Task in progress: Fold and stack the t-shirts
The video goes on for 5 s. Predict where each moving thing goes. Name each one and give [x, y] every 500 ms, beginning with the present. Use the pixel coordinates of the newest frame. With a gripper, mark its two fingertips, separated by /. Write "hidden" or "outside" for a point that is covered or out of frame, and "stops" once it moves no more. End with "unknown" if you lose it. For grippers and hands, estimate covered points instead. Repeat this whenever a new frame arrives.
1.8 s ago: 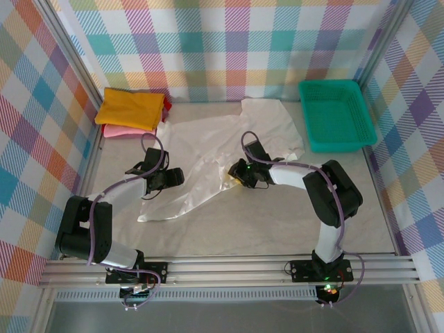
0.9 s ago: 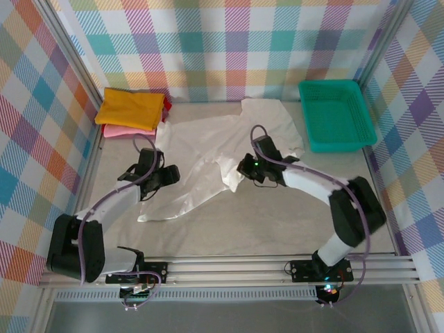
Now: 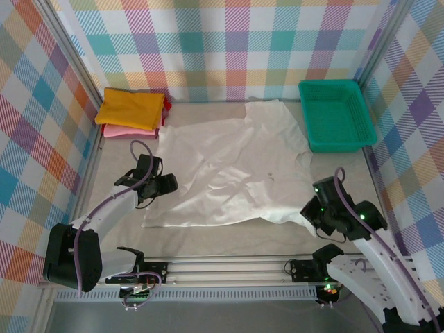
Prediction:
robot's left gripper: [155, 189]/[171, 184] [155, 191]/[171, 185] [176, 151]/[177, 150] [174, 134]/[175, 133] [157, 147]/[166, 142] [133, 206]/[148, 195] [137, 219]/[149, 208] [143, 206]/[143, 206] [147, 186]/[147, 186] stops
robot's right gripper: [308, 213]/[308, 213] [299, 195]/[307, 199] [273, 144]/[273, 144] [266, 127]/[266, 127] [264, 134]/[268, 135] [287, 195]/[294, 199] [287, 192]/[294, 196] [289, 207]/[299, 213] [291, 231]/[306, 242] [287, 240]/[294, 246] [294, 209]/[294, 209]

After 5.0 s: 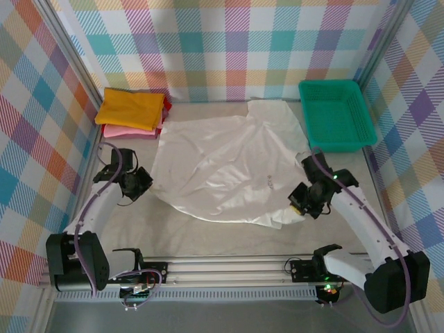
white t-shirt: [237, 166] [235, 164] [234, 165] [235, 161] [235, 159] [235, 157] stops
robot's left gripper: [148, 185]/[148, 185] [141, 191]/[141, 190] [139, 206]/[140, 206] [140, 197]/[140, 197] [142, 187]/[142, 187] [139, 170]/[146, 165] [152, 174]/[160, 170] [160, 183]/[167, 180] [157, 166]/[164, 162] [156, 177]/[163, 173] [155, 179]/[163, 175]
robot's right gripper: [294, 208]/[295, 208] [306, 199]/[306, 199] [314, 198]/[314, 198] [310, 182]/[310, 182] [308, 173]/[308, 173] [305, 154]/[309, 158] [293, 168]/[298, 172] [278, 183]/[284, 188] [276, 180]/[283, 187] [268, 183]/[274, 189] [270, 181]/[270, 181]

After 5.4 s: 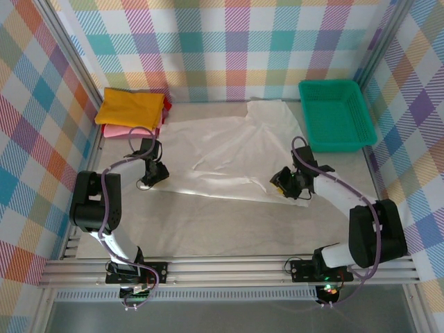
white t-shirt: [236, 155] [236, 155] [236, 155] [236, 155] [236, 155] [236, 155] [236, 157] [235, 167] [234, 171] stops
robot's left gripper: [155, 180]/[162, 176] [155, 180]/[162, 176] [155, 180]/[162, 176] [155, 180]/[162, 176] [155, 181]/[162, 177] [154, 181]/[162, 177] [161, 166]/[166, 164] [164, 182]/[168, 180] [163, 203]/[168, 200] [146, 140]/[156, 135] [152, 144]/[165, 138]
robot's right gripper: [272, 184]/[277, 189] [266, 191]/[272, 197] [265, 182]/[270, 188] [267, 179]/[268, 181] [266, 159]/[266, 159] [264, 144]/[270, 148] [277, 180]/[277, 180] [273, 181]/[273, 181] [277, 194]/[278, 194] [273, 118]/[278, 120] [275, 99]/[283, 102]

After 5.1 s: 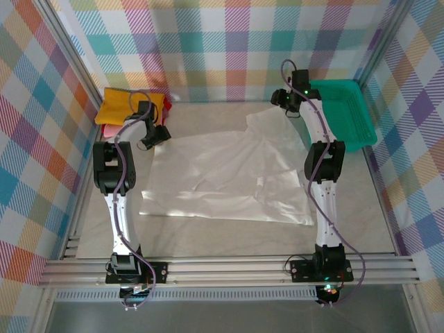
white t-shirt: [234, 173] [234, 173] [234, 173] [234, 173] [233, 173] [234, 175] [234, 176] [233, 174] [232, 169] [232, 163] [231, 164]
robot's left gripper: [155, 144]/[166, 139] [156, 146]/[156, 146] [154, 147]/[154, 147] [154, 146]/[154, 146] [152, 142]/[152, 142] [149, 155]/[149, 154] [147, 155]/[147, 155] [147, 147]/[148, 147] [147, 133]/[148, 132] [147, 130]/[147, 130] [147, 139]/[147, 139]
robot's right gripper: [275, 100]/[284, 104] [273, 106]/[283, 111] [275, 107]/[284, 112] [276, 110]/[276, 110] [281, 96]/[284, 98] [277, 101]/[286, 106] [270, 107]/[277, 112] [268, 111]/[268, 111] [279, 97]/[279, 98] [280, 93]/[280, 93] [287, 106]/[287, 106]

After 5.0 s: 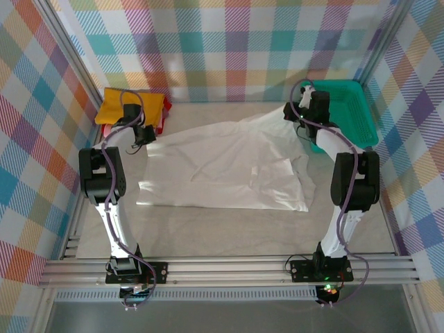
white t-shirt: [231, 164] [228, 165] [225, 171] [224, 173] stops
robot's left gripper: [147, 139]/[147, 139] [144, 127]/[144, 127] [142, 140]/[142, 140] [133, 158]/[141, 156] [152, 121]/[166, 120] [172, 143]/[179, 144] [164, 151]/[169, 152] [154, 155]/[160, 154] [153, 163]/[157, 161] stops
robot's right gripper: [287, 106]/[287, 106] [293, 110]/[293, 110] [295, 134]/[296, 134] [296, 157]/[299, 158] [283, 139]/[288, 140] [273, 142]/[280, 144] [273, 145]/[280, 147] [272, 147]/[279, 149] [271, 143]/[281, 145] [268, 146]/[278, 147] [270, 155]/[272, 155]

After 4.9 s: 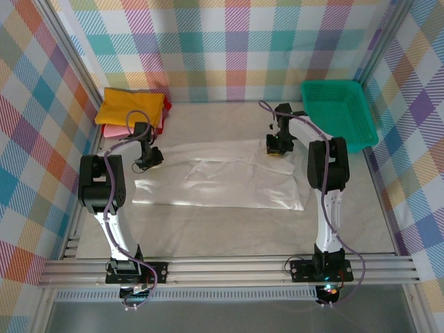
robot's right gripper: [270, 154]/[272, 154] [271, 151]/[274, 151] [271, 157]/[279, 157] [274, 159]/[276, 159] [274, 159]/[280, 160] [274, 161]/[278, 161] [274, 166]/[274, 166] [271, 174]/[272, 174] [268, 171]/[272, 171] [256, 171]/[260, 172] [246, 189]/[250, 189]

